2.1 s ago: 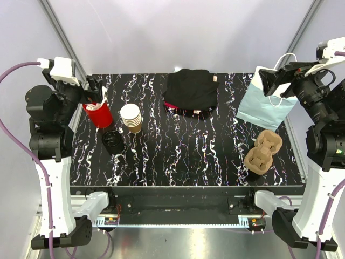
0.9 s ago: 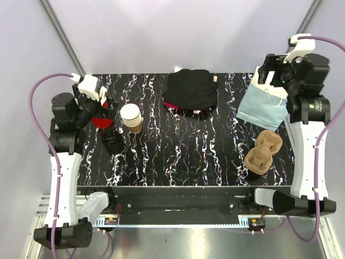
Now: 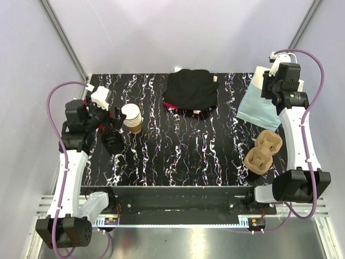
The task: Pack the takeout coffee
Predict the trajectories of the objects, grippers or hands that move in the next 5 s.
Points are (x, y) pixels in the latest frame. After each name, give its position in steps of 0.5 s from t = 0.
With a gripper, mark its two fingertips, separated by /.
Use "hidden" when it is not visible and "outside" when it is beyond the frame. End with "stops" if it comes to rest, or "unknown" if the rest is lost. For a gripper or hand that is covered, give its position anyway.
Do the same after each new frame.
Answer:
light blue paper bag: (267, 99) (263, 101) (245, 107) (223, 111) (208, 112) (190, 115) (177, 118) (177, 118) (177, 118) (177, 118) (176, 116)
robot's right gripper: (264, 90)/(269, 90) (265, 93)/(265, 93) (243, 97)/(243, 97) (220, 109)/(220, 109) (192, 117)/(192, 117) (178, 123)/(178, 123) (181, 129)/(184, 120) (188, 114)/(200, 92) (214, 113)/(232, 99) (206, 119)/(222, 112) (200, 118)/(215, 113)

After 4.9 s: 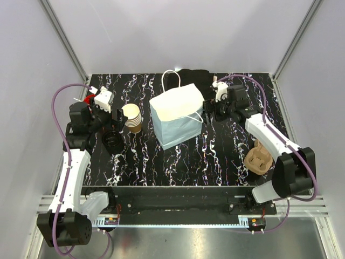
robot's right gripper: (201, 119)/(215, 114) (202, 112)/(217, 106) (249, 122)/(268, 112) (260, 152)/(274, 141) (259, 158)/(269, 148) (263, 154)/(267, 150) (264, 153)/(268, 149) (261, 157)/(268, 149) (264, 152)/(267, 149) (260, 155)/(271, 145) (261, 153)/(266, 148)

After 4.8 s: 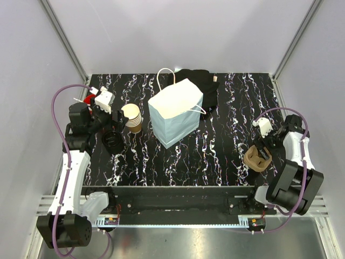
brown pulp cup carrier: (264, 149) (264, 149) (267, 147) (273, 145) (275, 144) (275, 144) (274, 145) (273, 146) (272, 147) stops
brown pulp cup carrier: (264, 151) (264, 151) (267, 149) (272, 147) (275, 146) (274, 146) (274, 147) (273, 147) stops
robot's right gripper: (259, 155)/(269, 147) (261, 152)/(267, 148) (264, 148)/(270, 143) (271, 148)/(277, 145) (270, 147)/(277, 145) (273, 143)/(280, 140) (270, 144)/(277, 141) (265, 151)/(272, 148) (263, 153)/(274, 148) (261, 154)/(271, 149) (263, 154)/(269, 150)

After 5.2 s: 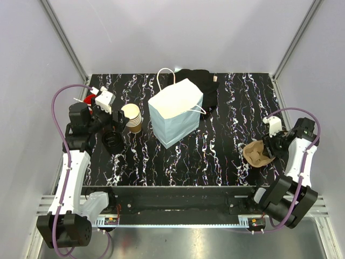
brown pulp cup carrier: (270, 147) (262, 114) (232, 88) (200, 79) (186, 84) (177, 93) (173, 99) (173, 101) (173, 102) (174, 105) (174, 107)
robot's left gripper: (112, 110)/(129, 118) (112, 110)/(129, 118) (113, 104)/(129, 113) (124, 83)/(139, 92) (128, 72)/(144, 79) (124, 80)/(141, 86) (125, 85)/(142, 90) (126, 86)/(144, 90) stops
robot's right gripper: (263, 153)/(270, 150) (263, 128)/(271, 123) (228, 91)/(235, 85) (198, 80)/(204, 74) (185, 89)/(191, 82) (177, 97)/(183, 90) (175, 109)/(180, 102) (176, 111)/(182, 104) (174, 113)/(180, 106) (175, 114)/(181, 108) (175, 115)/(181, 110)

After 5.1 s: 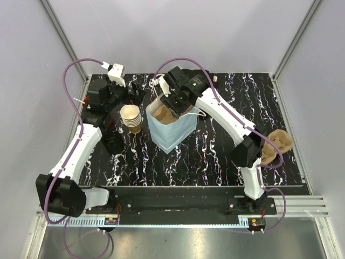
brown pulp cup carrier: (174, 107) (174, 110) (174, 114) (174, 117) (175, 120) stops
robot's left gripper: (129, 86)/(146, 91) (129, 87)/(146, 92) (129, 89)/(146, 94) (129, 88)/(146, 94) (129, 88)/(146, 94) (129, 88)/(146, 94) (129, 89)/(146, 96) (129, 90)/(146, 98) (127, 97)/(140, 112) (125, 106)/(134, 123) (127, 110)/(134, 124)
robot's right gripper: (175, 116)/(181, 110) (175, 117)/(181, 111) (174, 119)/(182, 110) (172, 120)/(183, 109) (172, 118)/(183, 105) (172, 112)/(184, 98) (179, 104)/(192, 87) (199, 112)/(210, 92) (204, 124)/(212, 104) (206, 123)/(216, 102) (206, 123)/(215, 103)

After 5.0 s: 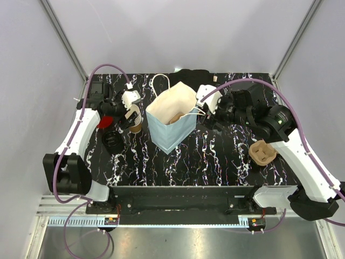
light blue paper bag: (171, 118) (171, 118) (178, 120) (191, 123) (211, 119) (231, 110) (245, 104) (250, 103) stops
brown pulp cup carrier: (175, 121) (175, 121) (179, 126) (191, 130) (210, 126) (229, 118) (242, 113) (247, 111) stops
robot's left gripper: (127, 110)/(134, 124) (127, 110)/(135, 124) (126, 110)/(136, 124) (128, 111)/(137, 125) (131, 111)/(140, 126) (132, 111)/(141, 126) (133, 111)/(141, 127) (133, 111)/(142, 127) (134, 111)/(143, 127) (130, 109)/(141, 123) (125, 107)/(137, 119)
robot's right gripper: (205, 123)/(215, 103) (197, 120)/(201, 108) (201, 110)/(201, 110) (219, 110)/(219, 110) (238, 101)/(238, 101) (261, 93)/(261, 93) (280, 90)/(280, 90) (282, 92)/(285, 89) (262, 93)/(284, 79) (227, 107)/(242, 90) (210, 123)/(220, 107)

